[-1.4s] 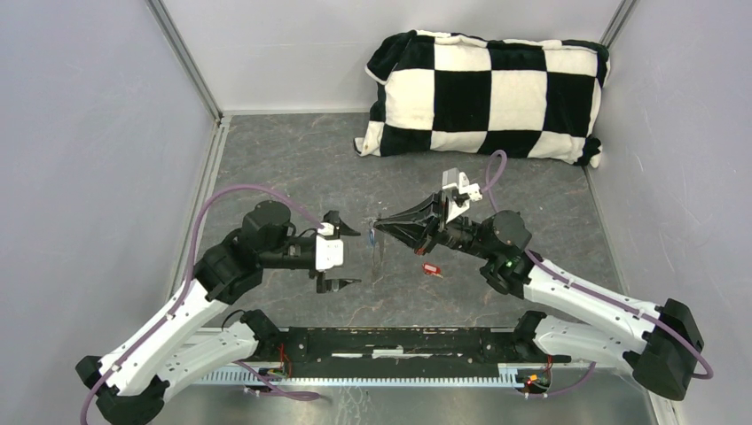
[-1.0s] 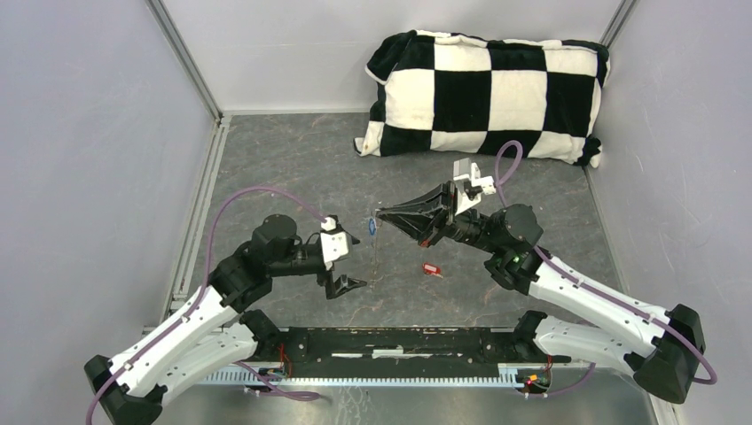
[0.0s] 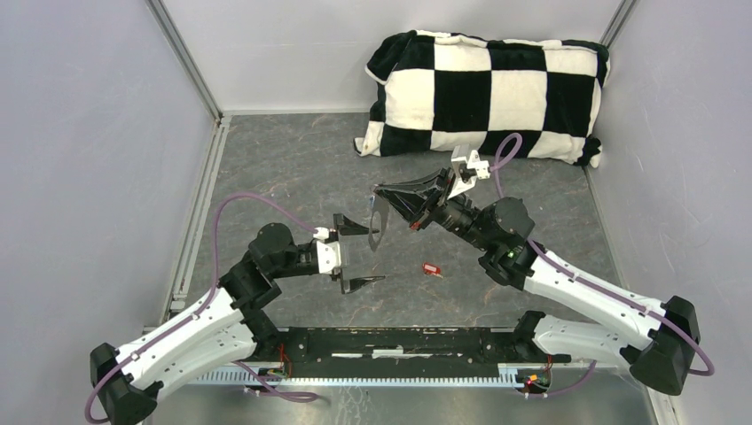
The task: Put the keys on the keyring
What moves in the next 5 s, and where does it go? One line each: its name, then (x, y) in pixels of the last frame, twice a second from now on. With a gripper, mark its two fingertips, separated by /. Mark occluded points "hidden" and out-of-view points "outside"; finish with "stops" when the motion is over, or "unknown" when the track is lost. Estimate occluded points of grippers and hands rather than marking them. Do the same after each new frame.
large metal keyring: (378, 221) (378, 222) (377, 223) (376, 221) (375, 220) (374, 246) (377, 270) (380, 269) (377, 268) (381, 266) (393, 263)
blue-tagged key: (371, 202) (372, 202) (372, 203) (372, 203) hidden hidden (376, 294) (362, 309) (365, 308) hidden hidden
robot's left gripper: (380, 233)/(385, 273) (369, 212)/(386, 246) (370, 216)/(387, 250) (373, 220)/(388, 253) (372, 225)/(372, 225) (369, 226)/(369, 226) (376, 244)/(376, 244) (377, 245)/(377, 245) (377, 245)/(376, 245) (372, 247)/(359, 259) (374, 235)/(370, 275)
robot's right gripper: (377, 186)/(377, 186) (376, 183)/(376, 183) (379, 184)/(379, 184) (378, 186)/(378, 186) (374, 193)/(379, 187) (396, 214)/(421, 184) (390, 220)/(411, 202) (386, 239)/(388, 229) (384, 234)/(384, 234) (393, 226)/(393, 226) (406, 235)/(406, 235)

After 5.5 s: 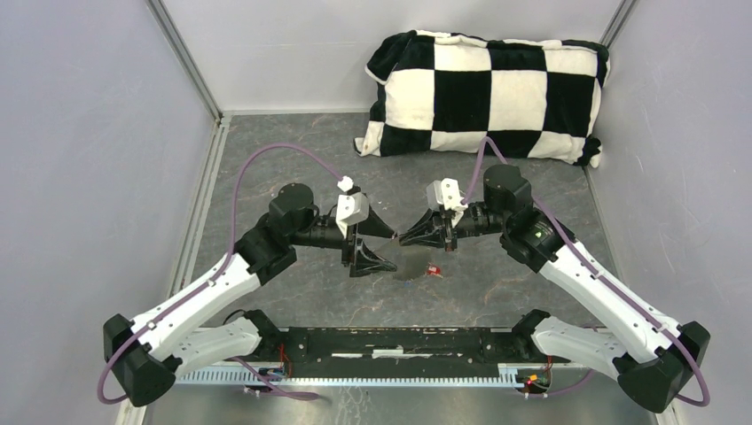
large metal keyring: (407, 259) (398, 263) (395, 268) (396, 271) (396, 274) (393, 280) (389, 264) (389, 237) (382, 225) (380, 221) (378, 220)
blue-tagged key: hidden hidden (410, 286) (406, 289) (401, 296) (403, 305) hidden (389, 257) (380, 252) stops
robot's left gripper: (397, 237)/(397, 266) (395, 240)/(394, 249) (391, 250)/(388, 264) (389, 256)/(387, 265) (387, 264)/(386, 267) (383, 273)/(383, 274) (383, 256)/(383, 256) (376, 233)/(376, 233) (371, 221)/(371, 221) stops
robot's right gripper: (400, 239)/(400, 239) (397, 243)/(397, 243) (395, 248)/(395, 248) (393, 248)/(393, 248) (389, 254)/(389, 254) (385, 263)/(385, 262) (389, 253)/(389, 223) (399, 236)/(406, 204) (379, 240)/(383, 222) (372, 233)/(376, 219) (369, 228)/(372, 219)

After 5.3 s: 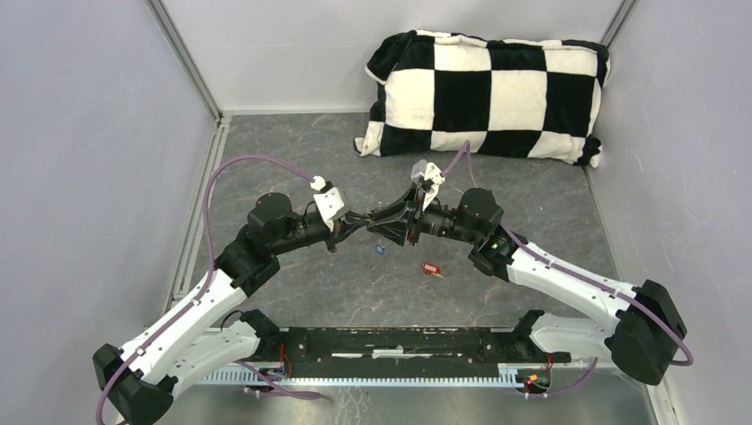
large metal keyring: (377, 220) (375, 223) (371, 231) (376, 254) (382, 276) (381, 275) (380, 273) (380, 275) (373, 271) (374, 290) (375, 279)
blue-tagged key: (380, 249) (377, 247) hidden hidden (380, 310) (378, 305) (376, 301) (383, 299) (376, 296) (375, 335) hidden
robot's left gripper: (370, 220)/(370, 220) (368, 218)/(368, 218) (367, 215)/(372, 225) (368, 237)/(370, 262) (365, 251)/(363, 271) (373, 264)/(371, 274) (375, 259)/(374, 270) (377, 246)/(377, 260) (374, 257)/(374, 257) (370, 270)/(370, 270) (372, 268)/(372, 268)
robot's right gripper: (368, 225)/(371, 216) (367, 213)/(367, 213) (368, 212)/(368, 212) (369, 236)/(369, 236) (381, 259)/(381, 259) (378, 250)/(378, 250) (377, 251)/(377, 251) (377, 254)/(377, 254) (378, 256)/(376, 236) (401, 260)/(410, 216) (404, 267)/(404, 243)

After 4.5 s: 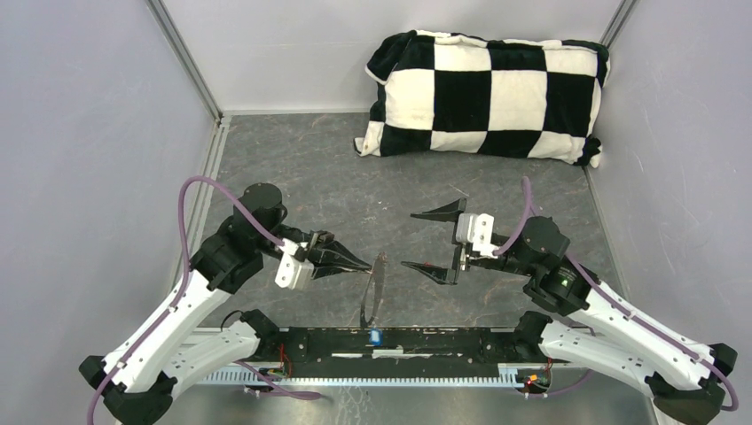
large metal keyring: (374, 291) (375, 278) (377, 278) (376, 258) (360, 273) (365, 269) (372, 261) (374, 254) stops
blue-tagged key: (375, 338) hidden hidden hidden (361, 301) (368, 302) (370, 299) hidden hidden (398, 294) (364, 283)
robot's left gripper: (371, 270)/(371, 270) (372, 268)/(372, 268) (379, 255)/(379, 255) (378, 238)/(378, 238) (359, 259)/(359, 259) (352, 250)/(352, 250) (356, 242)/(356, 242) (358, 239)/(358, 239) (359, 238)/(359, 238) (372, 227)/(362, 248) (378, 236)/(374, 251)
robot's right gripper: (401, 260)/(409, 216) (405, 267)/(404, 244) (405, 266)/(404, 244) (397, 258)/(401, 222) (387, 264)/(385, 230) (376, 256)/(375, 233) (365, 253)/(368, 230) (360, 244)/(362, 235) (362, 238)/(362, 238) (379, 240)/(379, 240) (376, 244)/(376, 244)

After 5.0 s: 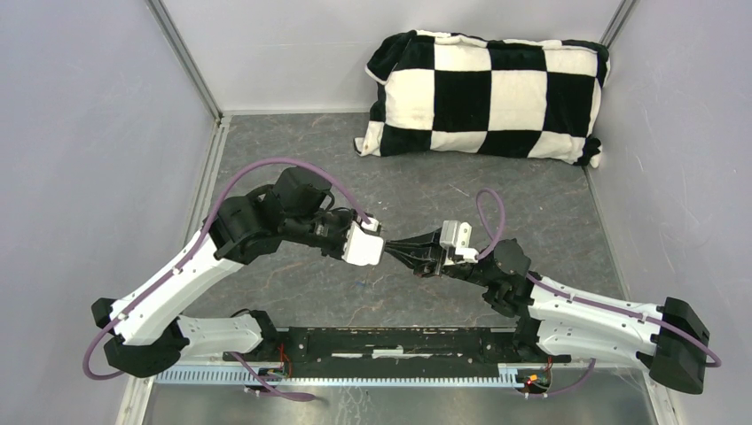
large metal keyring: (376, 252) (375, 265) (367, 273) (362, 275) (360, 275) (361, 274) (373, 269) (380, 259) (386, 261) (393, 273) (392, 280)
blue-tagged key: (363, 283) (370, 285) hidden (373, 303) (371, 304) (370, 305) (373, 304) (379, 293) (390, 293) (404, 307) (398, 312)
robot's left gripper: (378, 235)/(374, 251) (375, 247)/(373, 252) (363, 259)/(363, 259) (365, 264)/(365, 264) (367, 263)/(367, 263) (367, 264)/(367, 264) (365, 260)/(365, 260) (374, 246)/(370, 262) (373, 252)/(373, 264) (386, 252)/(384, 269) (383, 259)/(381, 278)
robot's right gripper: (377, 243)/(377, 243) (374, 246)/(374, 246) (362, 257)/(362, 257) (365, 263)/(365, 245) (364, 262)/(363, 241) (369, 264)/(368, 245) (366, 254)/(366, 254) (382, 243)/(382, 243) (389, 245)/(389, 245) (398, 252)/(398, 252) (391, 262)/(391, 262)

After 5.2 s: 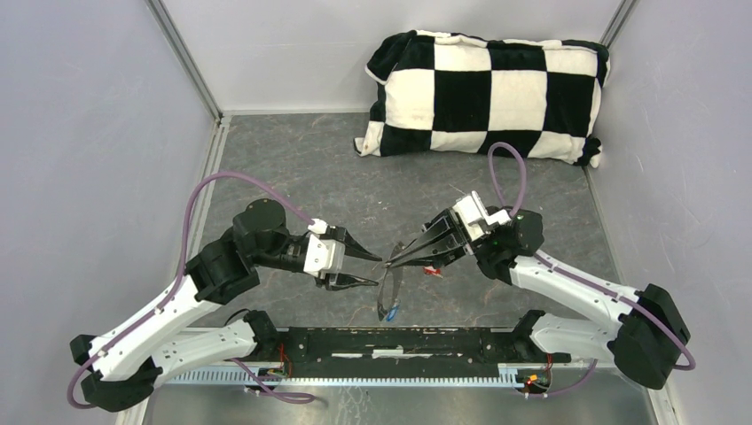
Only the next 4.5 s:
large metal keyring: (390, 282) (383, 279) (382, 280) (381, 281) (373, 280) (368, 275) (368, 254) (370, 253) (373, 252) (376, 251)
blue-tagged key: (391, 312) hidden hidden (396, 308) (368, 312) (378, 317) hidden hidden hidden (374, 289)
robot's left gripper: (382, 262)/(379, 282) (370, 245)/(370, 282) (361, 227)/(367, 272) (363, 235)/(366, 276) (365, 237)/(367, 271) (363, 229)/(368, 264) (353, 230)/(358, 247) (370, 242)/(372, 259) (373, 231)/(376, 258) (377, 239)/(378, 250)
robot's right gripper: (387, 262)/(387, 262) (385, 266)/(385, 266) (376, 259)/(376, 259) (375, 262)/(375, 262) (372, 265)/(372, 265) (364, 261)/(364, 261) (370, 243)/(370, 243) stops

